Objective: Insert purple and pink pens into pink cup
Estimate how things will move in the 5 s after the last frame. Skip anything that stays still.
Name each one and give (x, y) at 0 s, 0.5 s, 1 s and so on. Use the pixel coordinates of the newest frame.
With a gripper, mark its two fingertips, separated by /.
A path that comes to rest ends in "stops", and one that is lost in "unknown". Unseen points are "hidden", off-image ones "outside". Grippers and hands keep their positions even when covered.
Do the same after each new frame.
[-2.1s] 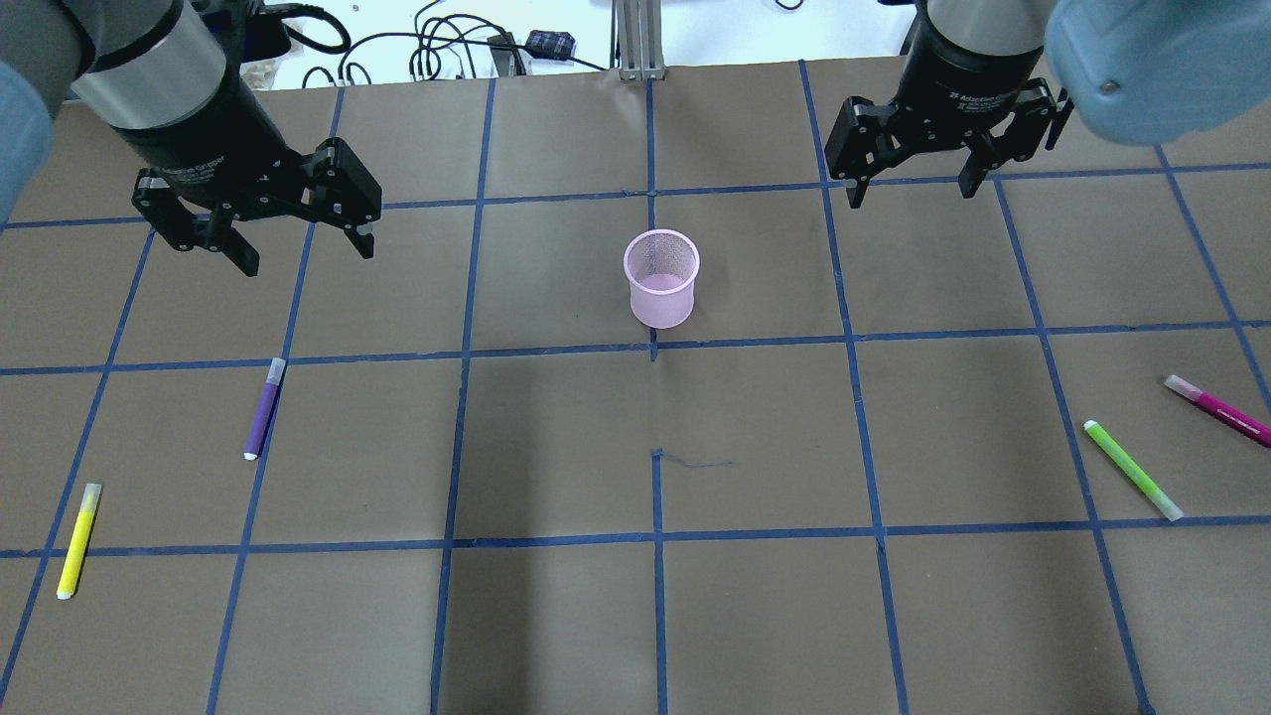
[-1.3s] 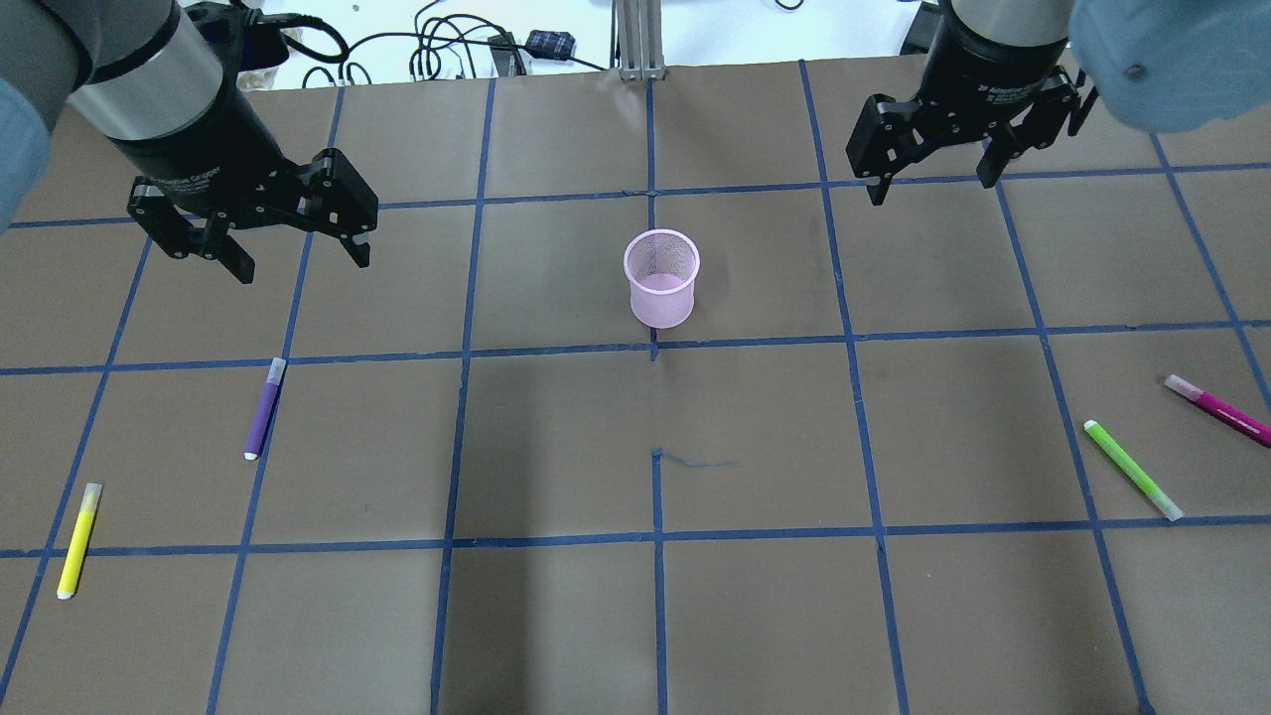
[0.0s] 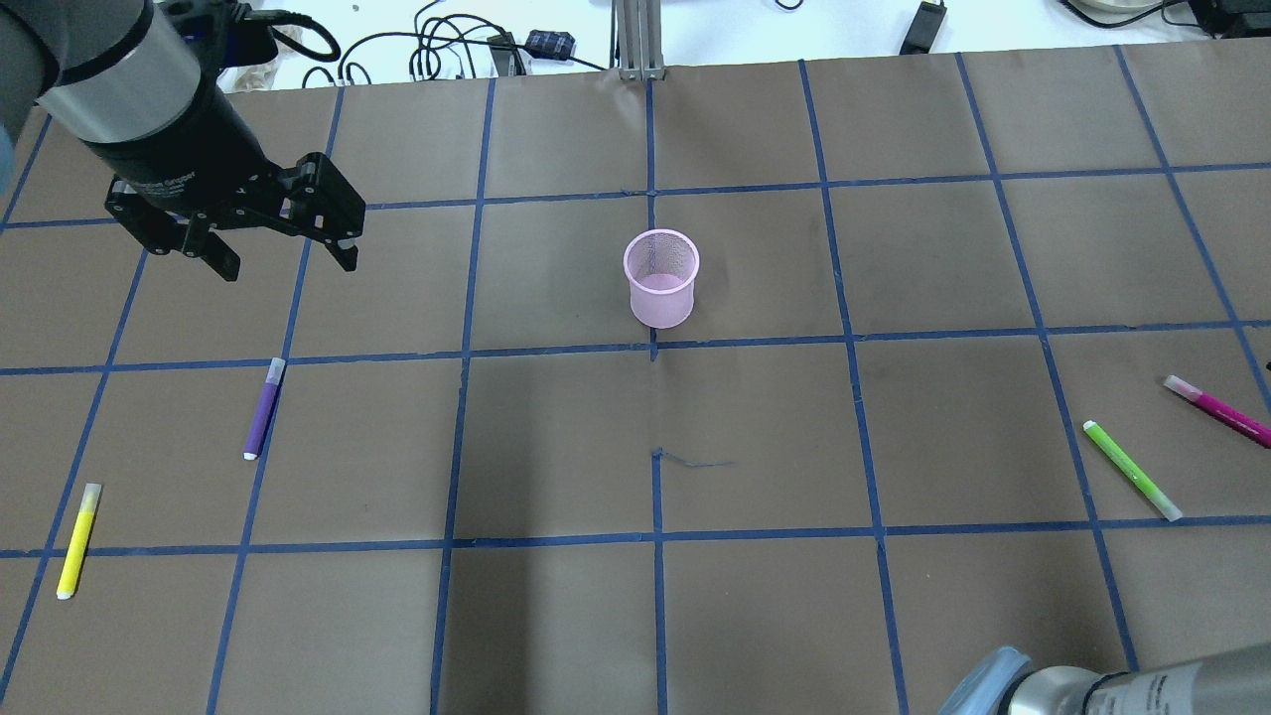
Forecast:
pink pen: (1221, 411) (1221, 411) (1221, 411) (1223, 408) (1225, 386) (1190, 282) (1002, 219) (812, 212) (711, 245) (686, 268) (661, 282)
robot's left gripper: (242, 272)/(350, 263) (243, 278)/(351, 268) (247, 273)/(353, 264) (245, 271)/(350, 262) (245, 269)/(350, 262) (186, 294)/(278, 305) (151, 346)/(228, 363) (159, 397)/(220, 407) (189, 419)/(246, 427) (212, 427)/(263, 433) (240, 430)/(277, 433)
robot's right gripper: outside outside (1265, 436)/outside (1262, 429)/(1269, 409) outside (1233, 303)/(1240, 293) (1033, 217)/(1044, 208) (815, 233)/(827, 226) (726, 266)/(739, 257) (711, 286)/(722, 277) (691, 276)/(723, 253)

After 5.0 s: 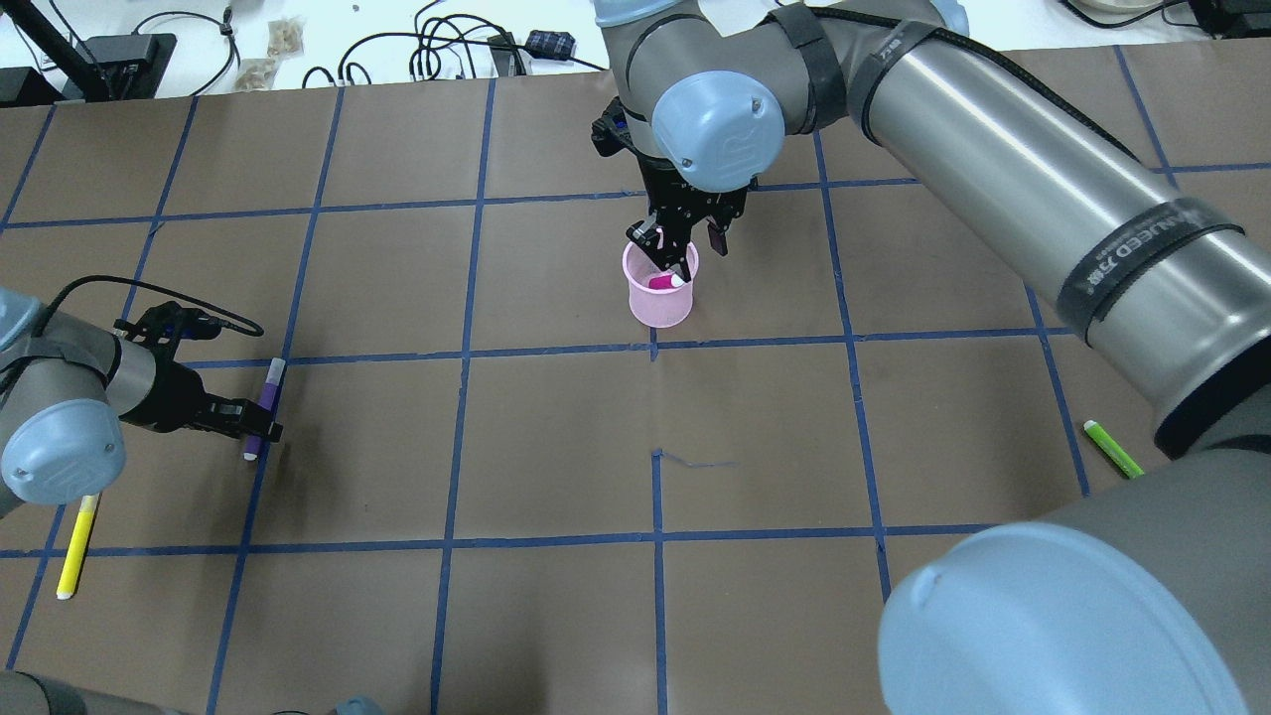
purple pen: (264, 409) (264, 409) (269, 406) (255, 377) (303, 308) (387, 266) (443, 248) (491, 244) (536, 247) (558, 260) hidden
robot's left gripper: (240, 430)/(277, 433) (249, 429)/(278, 432) (259, 430)/(270, 431) (243, 403)/(253, 403) (281, 330)/(295, 331) (365, 285)/(378, 290) (419, 256)/(430, 265) (473, 248)/(480, 260) (507, 238)/(512, 252) (530, 257)/(532, 272) (547, 257)/(547, 273)
robot's right gripper: (691, 276)/(723, 253) (746, 199)/(819, 157) (894, 198)/(988, 164) (886, 204)/(991, 190) (889, 193)/(997, 182) (897, 185)/(1005, 171) (905, 180)/(1014, 164) (902, 182)/(1011, 166) (899, 184)/(1008, 169) (899, 179)/(1008, 164) (893, 174)/(1001, 161)

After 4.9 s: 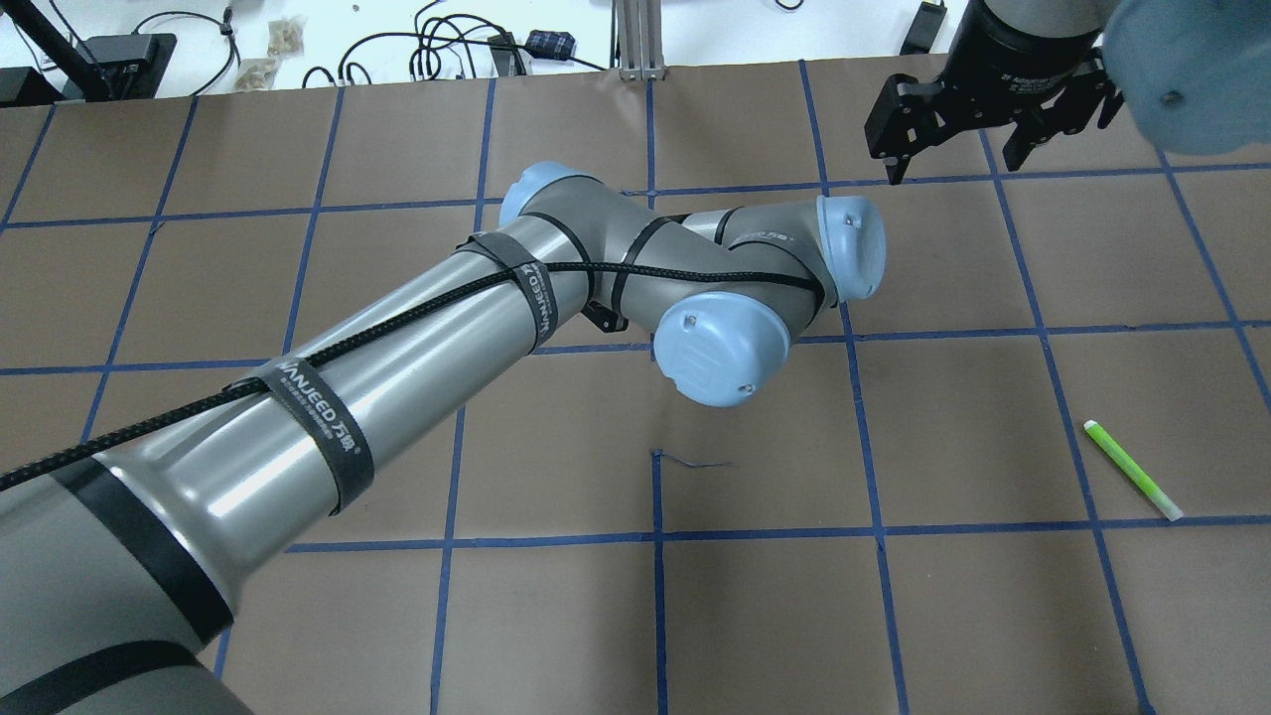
purple pen: hidden hidden (612, 250) (618, 250) (626, 255) (630, 262) (632, 268) (633, 274) (633, 276) (638, 272) hidden
robot's left gripper: (542, 259)/(543, 274) (560, 252)/(558, 268) (573, 243)/(571, 258) (590, 234)/(587, 249) (597, 238)/(594, 252) (606, 250)/(604, 264) (607, 255)/(604, 269) (606, 262)/(603, 276) (606, 264)/(603, 278) (611, 253)/(603, 292) (613, 249)/(604, 295)

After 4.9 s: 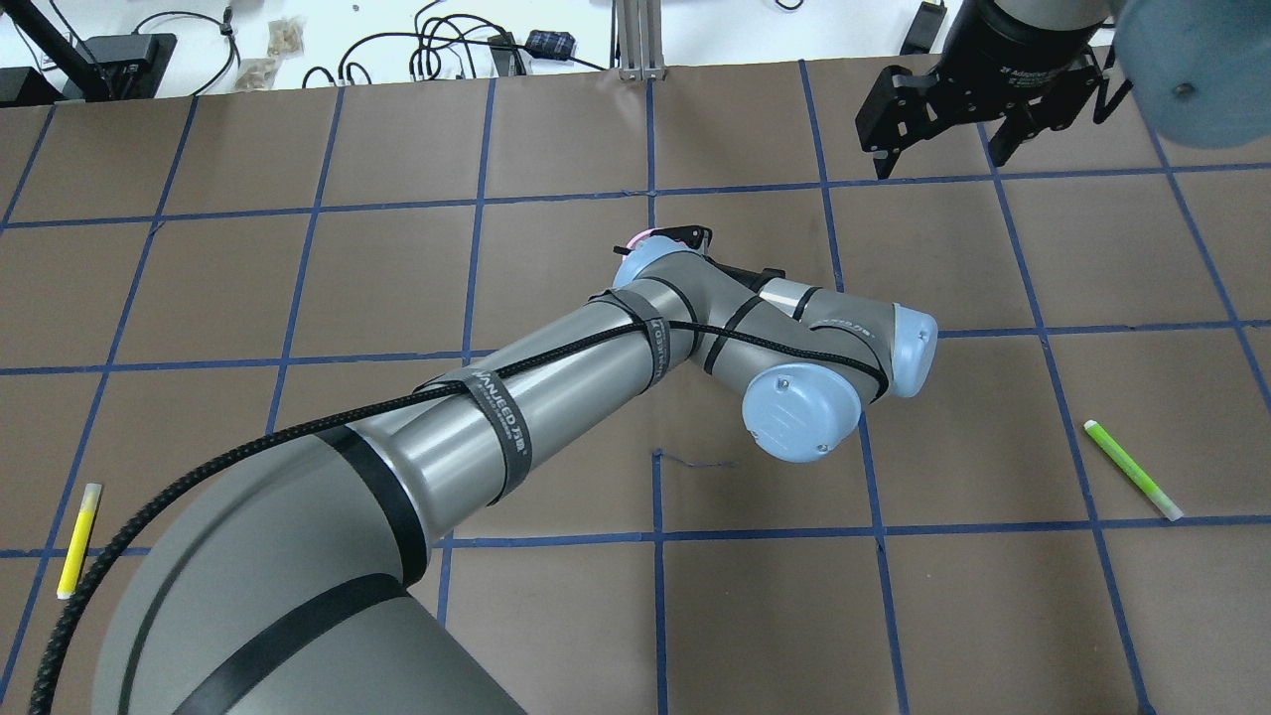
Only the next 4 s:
robot's left gripper: (613, 250)/(604, 295) (594, 240)/(588, 290) (491, 233)/(492, 286) (333, 220)/(354, 285) (230, 227)/(290, 268) (236, 170)/(323, 187) (248, 183)/(351, 187) (265, 172)/(373, 174) (248, 174)/(354, 162)

